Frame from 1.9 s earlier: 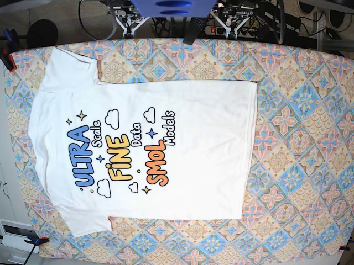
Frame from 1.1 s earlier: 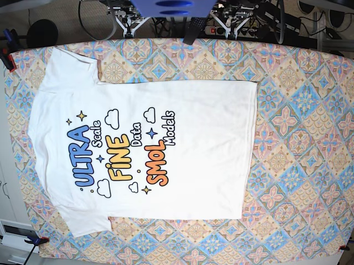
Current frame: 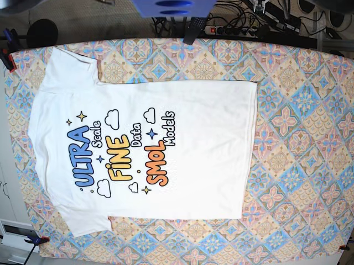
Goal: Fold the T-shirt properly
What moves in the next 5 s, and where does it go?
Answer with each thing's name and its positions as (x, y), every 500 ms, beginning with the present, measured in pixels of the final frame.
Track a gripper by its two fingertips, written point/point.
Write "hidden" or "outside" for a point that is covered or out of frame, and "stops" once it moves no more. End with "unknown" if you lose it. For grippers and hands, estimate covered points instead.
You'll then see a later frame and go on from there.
white printed T-shirt: (137, 146) (137, 146) (137, 146) (137, 146) (137, 146) (137, 146) (138, 145) (139, 144) (139, 142) (137, 136) (134, 129)
robot's left gripper: outside outside (256, 27)/(256, 27) (253, 69)/(244, 72) (251, 83)/(243, 88) (231, 86)/(230, 86) (234, 78)/(233, 78) (244, 76)/(244, 76) (245, 73)/(245, 74) (245, 73)/(245, 73) (250, 53)/(249, 53)
robot's right gripper: outside outside (62, 14)/(62, 14) (65, 39)/(65, 38) (67, 35)/(67, 35) (67, 36)/(67, 36) (68, 52)/(57, 48) (63, 50)/(53, 44) (70, 57)/(61, 54) (65, 46)/(64, 45) (64, 29)/(63, 28)

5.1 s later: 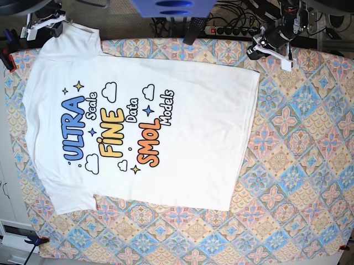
white printed T-shirt: (133, 128) (133, 128) (135, 126) (146, 119) (148, 123) (147, 131) (146, 139) stops
robot's left gripper: (250, 52)/(250, 52) (257, 66)/(250, 70) (248, 77)/(241, 80) (262, 60)/(262, 60) (264, 62)/(264, 63) (259, 108)/(259, 108) (256, 121)/(256, 121) (275, 100)/(262, 111) (259, 92)/(246, 104) (242, 103)/(242, 103) (244, 98)/(243, 98)
robot's right gripper: (63, 29)/(62, 29) (62, 32)/(62, 32) (62, 32)/(62, 32) (62, 32)/(62, 31) (59, 45)/(58, 45) (59, 90)/(58, 90) (67, 115)/(66, 114) (59, 102)/(51, 99) (59, 92)/(50, 90) (47, 76)/(39, 73) (55, 76)/(47, 70)

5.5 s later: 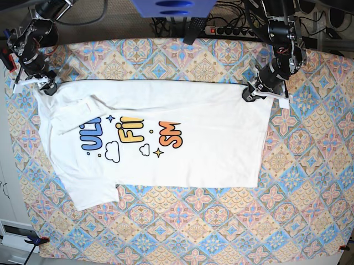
white printed T-shirt: (148, 136) (151, 132) (154, 106) (155, 101) (153, 100) stops
robot's left gripper: (245, 98)/(244, 98) (248, 91)/(248, 91) (256, 69)/(256, 70) (258, 57)/(250, 62) (282, 74)/(272, 80) (288, 110)/(278, 118) (279, 137)/(270, 146) (263, 139)/(252, 147) (254, 138)/(249, 142) (255, 131)/(255, 131) (262, 125)/(261, 125)
robot's right gripper: (61, 87)/(55, 80) (59, 81)/(58, 80) (58, 52)/(57, 52) (62, 51)/(53, 47) (44, 52)/(36, 47) (32, 55)/(24, 49) (29, 66)/(20, 61) (35, 72)/(26, 67) (36, 74)/(27, 69) (40, 104)/(29, 100) (53, 130)/(42, 130)

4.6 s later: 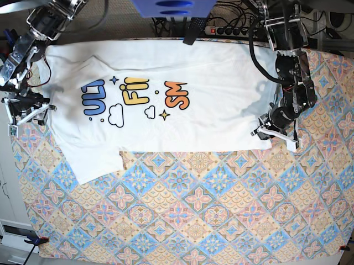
white printed T-shirt: (153, 99) (152, 98) (151, 98) (150, 97) (151, 95) (153, 85) (154, 76) (151, 73) (149, 70) stops
robot's left gripper: (258, 134)/(258, 134) (261, 121)/(261, 121) (258, 113)/(257, 113) (257, 109)/(257, 110) (257, 110)/(257, 110) (267, 104)/(267, 105) (271, 87)/(270, 87) (272, 70)/(271, 70) (303, 74)/(288, 81) (301, 79)/(287, 87) (297, 84)/(282, 92)
robot's right gripper: (46, 114)/(34, 111) (54, 126)/(43, 125) (62, 142)/(49, 142) (66, 136)/(53, 135) (64, 133)/(63, 133) (52, 130)/(51, 130) (43, 98)/(42, 98) (47, 84)/(42, 86) (40, 87)/(31, 89) (37, 91)/(27, 92) (54, 123)/(43, 126)

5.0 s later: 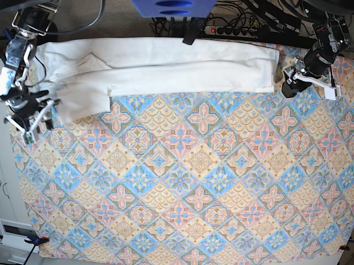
robot's left gripper: (297, 84)/(282, 92) (297, 83)/(282, 91) (297, 83)/(282, 91) (297, 83)/(282, 90) (297, 83)/(282, 90) (297, 83)/(282, 91) (297, 83)/(282, 91) (295, 82)/(281, 90) (295, 82)/(281, 90) (297, 84)/(281, 89) (290, 78)/(267, 83)
robot's right gripper: (54, 123)/(43, 126) (72, 119)/(62, 121) (74, 117)/(64, 119) (63, 109)/(53, 111) (59, 103)/(48, 104) (68, 103)/(61, 105) (63, 113)/(62, 113) (50, 96)/(49, 96) (51, 68)/(50, 68) (42, 58)/(35, 61) (36, 58)/(29, 61)

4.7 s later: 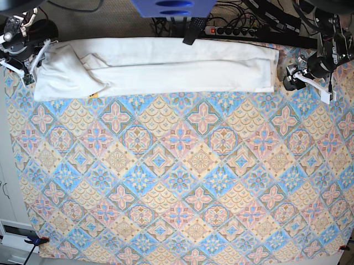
white printed T-shirt: (152, 67) (152, 67) (152, 67) (174, 72) (194, 76) (183, 74) (174, 73) stops
robot's left gripper: (298, 80)/(283, 85) (279, 75)/(255, 78) (265, 73)/(258, 74) (272, 84)/(271, 84) (318, 99)/(316, 99) (275, 96)/(274, 96) (232, 93)/(231, 93) (224, 90)/(215, 90) (275, 104)/(262, 107) (278, 98)/(265, 102) (276, 98)/(263, 102)
robot's right gripper: (37, 58)/(29, 61) (36, 58)/(29, 61) (36, 65)/(29, 67) (36, 63)/(28, 66) (36, 63)/(29, 65) (36, 63)/(28, 66) (36, 63)/(28, 66) (36, 63)/(29, 66) (38, 62)/(27, 66) (71, 71)/(50, 78) (90, 73)/(70, 81)

